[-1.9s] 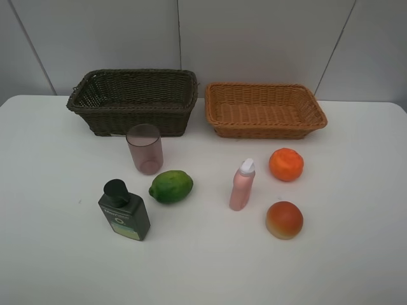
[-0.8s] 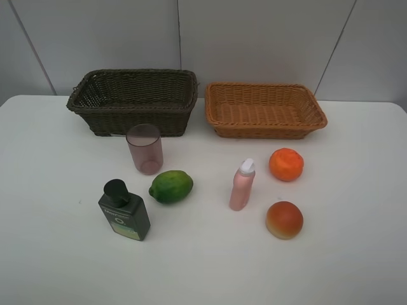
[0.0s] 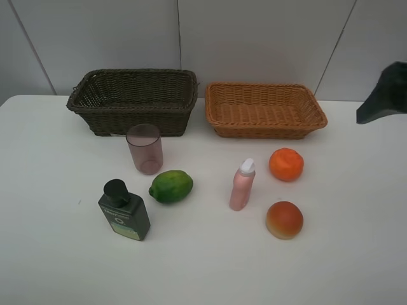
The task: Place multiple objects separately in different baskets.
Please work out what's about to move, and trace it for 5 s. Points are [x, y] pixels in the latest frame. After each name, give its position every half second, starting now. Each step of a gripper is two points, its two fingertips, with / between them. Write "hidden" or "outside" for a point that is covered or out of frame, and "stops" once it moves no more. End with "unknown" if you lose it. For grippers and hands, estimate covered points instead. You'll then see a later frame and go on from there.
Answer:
orange tangerine: [286, 165] [286, 165] [286, 165] [286, 165] [286, 165] [286, 165] [287, 165] [287, 165] [298, 159] [292, 138] [276, 94]
right gripper: [357, 123]/[406, 137] [287, 133]/[340, 145] [273, 144]/[322, 153] [270, 147]/[316, 156] [266, 150]/[310, 159] [263, 163]/[306, 171] [267, 169]/[302, 176] [267, 170]/[302, 176] [276, 168]/[315, 164] [268, 152]/[309, 137] [255, 105]/[291, 96]

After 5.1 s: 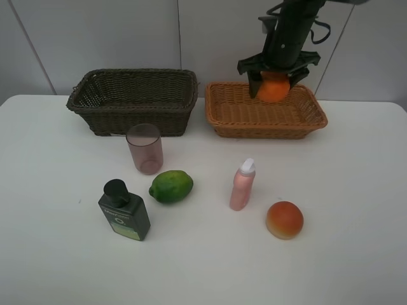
orange tangerine: [273, 87] [268, 99] [262, 103] [260, 107] [260, 107] hidden hidden hidden hidden hidden [260, 107]
pink bottle with white cap: [242, 186] [242, 186] [242, 186] [242, 186] [242, 186] [242, 186] [242, 186] [242, 186] [244, 187] [243, 185] [216, 111]
right gripper: [253, 97]/[288, 89] [250, 106]/[282, 99] [247, 112]/[281, 107] [252, 99]/[293, 95] [247, 120]/[298, 125] [223, 148]/[277, 162] [219, 171]/[271, 183] [224, 183]/[264, 192] [235, 187]/[253, 191] [234, 184]/[253, 188] [204, 111]/[230, 98]

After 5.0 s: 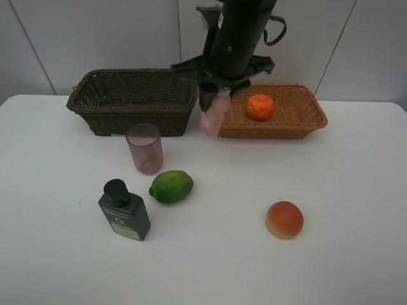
pink bottle with white cap: [216, 111] [169, 66] [157, 80] [161, 98] [170, 107] stops
right gripper: [204, 111]/[230, 98] [159, 65]/[182, 58] [148, 80]/[166, 78] [149, 95]/[171, 92] [157, 94]/[198, 86] [199, 116]/[243, 105] [257, 176]/[311, 172] [261, 201]/[314, 210] [260, 220]/[312, 230] [264, 226]/[309, 235] [269, 227]/[305, 234]

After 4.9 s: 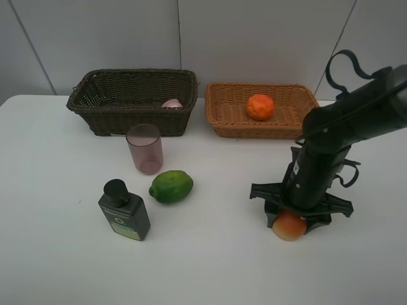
round bread bun: [289, 222] [288, 220] [280, 167] [283, 140] [288, 118] [292, 101] stops
right gripper: [269, 227]/[305, 234] [269, 225]/[304, 232] [261, 176]/[296, 174] [264, 148]/[298, 145] [270, 123]/[302, 121] [273, 107]/[306, 103] [255, 124]/[285, 112] [211, 165]/[224, 148] [184, 186]/[193, 166] [180, 196]/[188, 173] [178, 203]/[185, 178]

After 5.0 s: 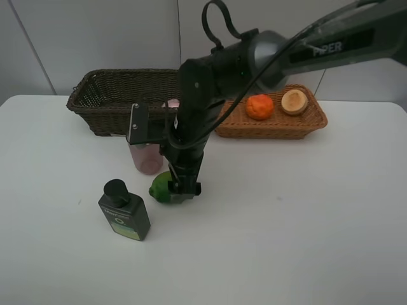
green lime: [171, 186] [171, 186] [171, 184] [172, 182] [173, 180] [219, 137] [241, 103] [233, 99] [234, 100] [231, 103] [228, 105]
right gripper: [178, 203]/[185, 178] [177, 205]/[184, 179] [182, 207]/[184, 180] [183, 205]/[185, 178] [183, 203]/[186, 176] [205, 152]/[230, 132] [225, 108]/[256, 102] [217, 102]/[245, 100] [216, 103]/[250, 102] [230, 107]/[268, 107] outside

